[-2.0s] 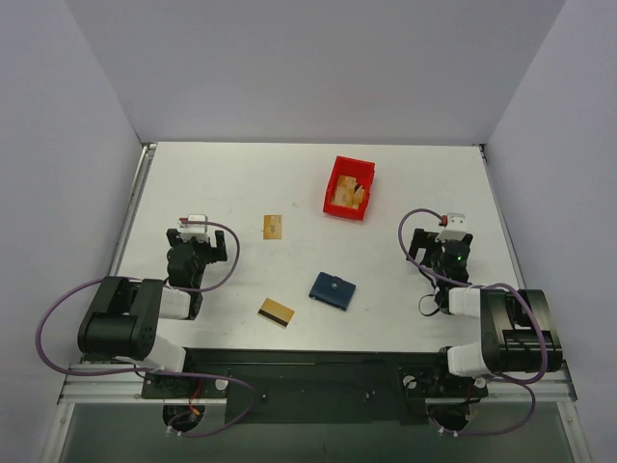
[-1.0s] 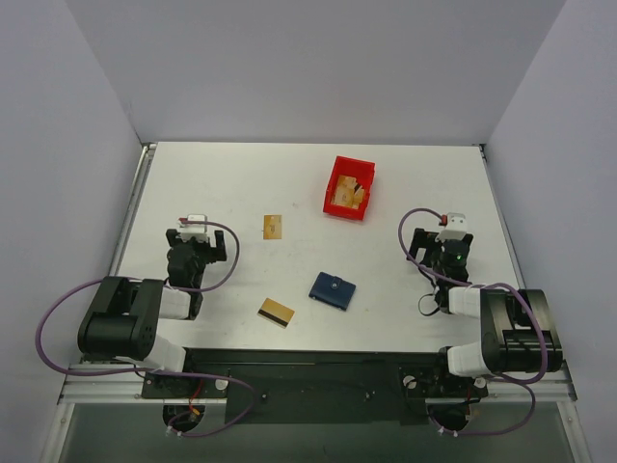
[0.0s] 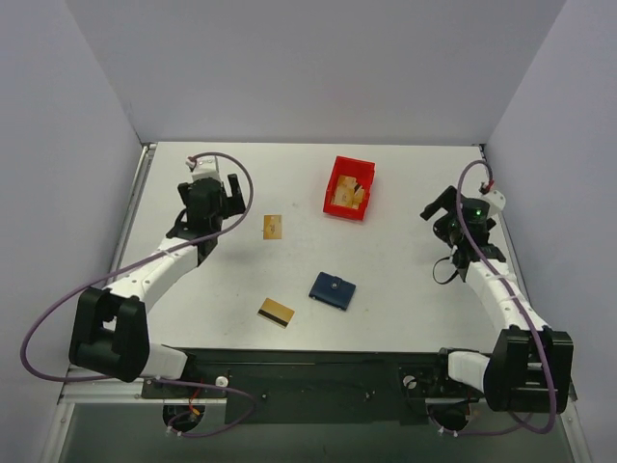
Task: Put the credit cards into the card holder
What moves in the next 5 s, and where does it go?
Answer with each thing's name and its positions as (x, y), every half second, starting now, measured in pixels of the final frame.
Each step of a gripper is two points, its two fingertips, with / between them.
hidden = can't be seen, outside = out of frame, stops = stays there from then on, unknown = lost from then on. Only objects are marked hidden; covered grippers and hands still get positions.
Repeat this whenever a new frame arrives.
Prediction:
dark blue card holder: (333, 290) (333, 290) (333, 290) (333, 290) (333, 290) (332, 290) (336, 289) (340, 300) stops
robot's left gripper: (205, 201)/(237, 195) (190, 218)/(217, 201) (211, 216)/(238, 206) (251, 236)/(283, 234) (261, 240)/(291, 242) (273, 250)/(300, 255) (275, 250)/(302, 255) (285, 253)/(308, 259) (290, 259)/(312, 266) (301, 283)/(321, 292) (309, 292)/(327, 300)
robot's right gripper: (429, 208)/(453, 228) (421, 216)/(440, 238) (362, 251)/(390, 260) (358, 290)/(383, 300) (348, 291)/(362, 298) (345, 292)/(348, 294) (354, 289)/(354, 289) (350, 283)/(350, 283) (352, 269)/(368, 270) (365, 307)/(375, 313) (353, 314)/(362, 320)

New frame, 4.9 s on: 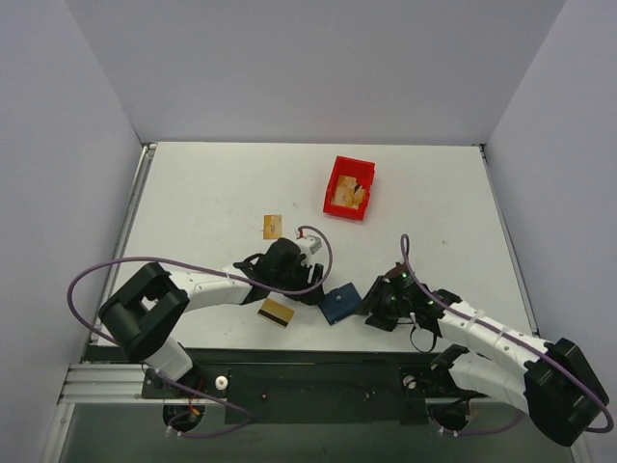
dark blue card holder: (340, 303) (345, 304) (349, 305) (350, 306) (350, 306) (351, 305) stops
robot's left gripper: (308, 292)/(326, 299) (320, 295)/(336, 301) (331, 313)/(346, 319) (326, 306)/(342, 311) (331, 304)/(339, 307) (337, 304)/(339, 305) (334, 293)/(340, 295) (334, 294)/(341, 296) (334, 294)/(343, 297) (342, 297)/(354, 303) (348, 297)/(360, 302)
robot's right gripper: (354, 313)/(363, 319) (360, 296)/(367, 305) (358, 288)/(366, 297) (362, 287)/(374, 294) (359, 300)/(368, 306) (351, 299)/(353, 301) (357, 299)/(361, 301) (365, 299)/(369, 301) stops

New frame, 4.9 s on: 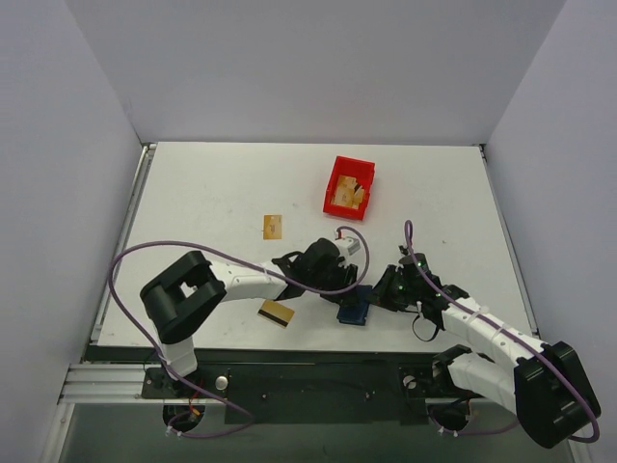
robot's left gripper: (347, 297)/(360, 302) (347, 297)/(359, 303) (351, 298)/(357, 302) (351, 297)/(354, 298) (325, 284)/(327, 285) (318, 284)/(318, 284) (333, 301)/(333, 301) (342, 335)/(342, 335) (346, 332)/(346, 332) (340, 314)/(340, 314) (343, 288)/(343, 288)
robot's right gripper: (366, 299)/(366, 299) (366, 299)/(366, 299) (366, 299)/(366, 299) (366, 299)/(366, 299) (366, 296)/(366, 296) (369, 299)/(379, 304) (381, 278)/(381, 278) (372, 277)/(372, 277) (372, 283)/(372, 283) (372, 288)/(372, 288) (377, 307)/(377, 307)

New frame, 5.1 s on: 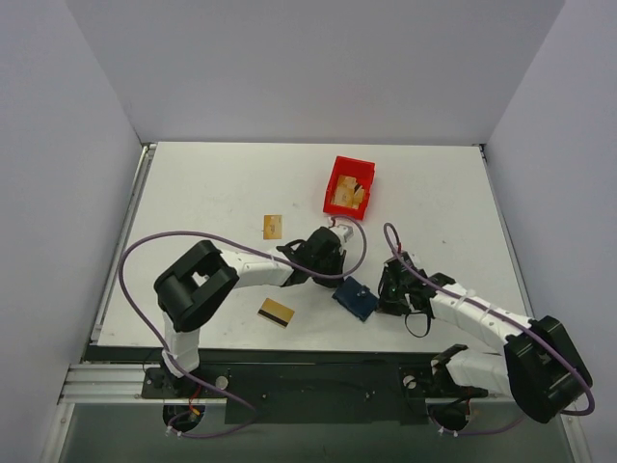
gold card with black stripe: (276, 312) (276, 312) (276, 312) (276, 312) (276, 312) (278, 313) (283, 316) (291, 323) (297, 333) (298, 340) (297, 341)
robot's left gripper: (344, 284)/(344, 284) (363, 271)/(363, 271) (332, 249)/(338, 250) (244, 228)/(270, 225) (248, 266)/(248, 266) (252, 295)/(252, 295) (268, 305)/(268, 305) (277, 312)/(277, 312) (290, 316)/(290, 316) (293, 321)/(293, 321) (293, 321)/(293, 321)
robot's right gripper: (375, 309)/(375, 309) (352, 316)/(352, 316) (356, 297)/(356, 297) (350, 291)/(350, 291) (320, 296)/(322, 296) (300, 294)/(302, 294) (288, 301)/(288, 301) (295, 314)/(295, 314) (302, 323)/(302, 323) (305, 332)/(305, 332) (308, 340)/(308, 340)

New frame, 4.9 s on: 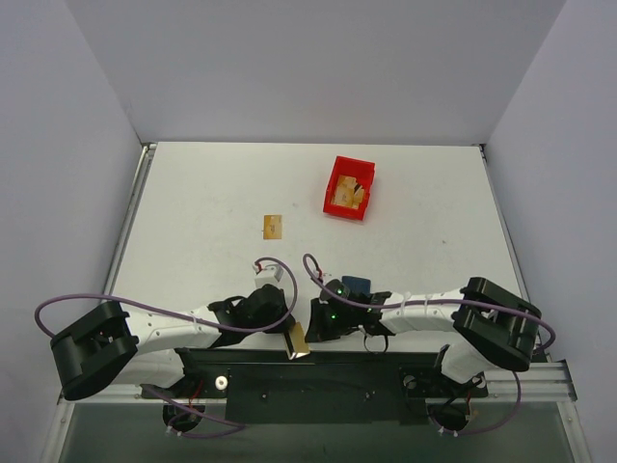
gold card with black stripe: (297, 340) (297, 341) (293, 346) (290, 346) (302, 319) (314, 273) (312, 249) (308, 245) (310, 244) (316, 249) (323, 257)
robot's left gripper: (293, 322)/(293, 322) (296, 322)/(296, 322) (287, 329)/(287, 329) (288, 329)/(288, 329) (280, 303)/(289, 303) (280, 255)/(294, 253) (291, 242)/(302, 243) (293, 246)/(304, 247) (301, 244)/(302, 244) (308, 249)/(308, 249) (316, 257)/(316, 257)
robot's right gripper: (306, 339)/(306, 339) (311, 349)/(320, 348) (303, 357)/(312, 357) (302, 356)/(303, 356) (305, 337)/(305, 337) (320, 279)/(320, 279) (320, 257)/(320, 257) (316, 259)/(316, 259) (315, 260)/(315, 260) (322, 257)/(327, 257) (329, 253)/(333, 253)

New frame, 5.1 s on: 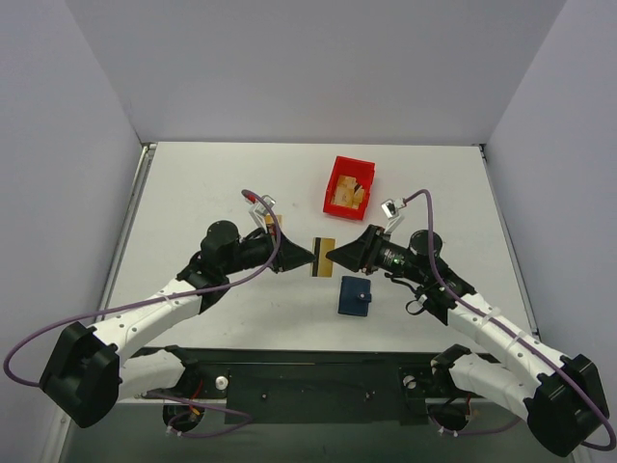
gold card with black stripe: (323, 257) (325, 257) (328, 258) (328, 257) (343, 261) (357, 271) (356, 288) (359, 293) (369, 293) (373, 297) (374, 303)
robot's left gripper: (316, 257)/(316, 257) (316, 255)/(316, 255) (320, 258)/(320, 258) (320, 256)/(320, 256) (311, 249)/(322, 250) (307, 265)/(318, 267) (313, 274)/(324, 277) (313, 276)/(324, 279) (313, 278)/(324, 281) (316, 282)/(327, 285) (319, 282)/(330, 285)
robot's right gripper: (328, 253)/(333, 253) (330, 257)/(336, 258) (329, 254)/(331, 254) (329, 254)/(329, 254) (346, 256)/(346, 256) (357, 277)/(357, 277) (356, 281)/(356, 281) (358, 286)/(358, 286) (368, 288)/(368, 288) (374, 287)/(374, 287) (373, 296)/(373, 296)

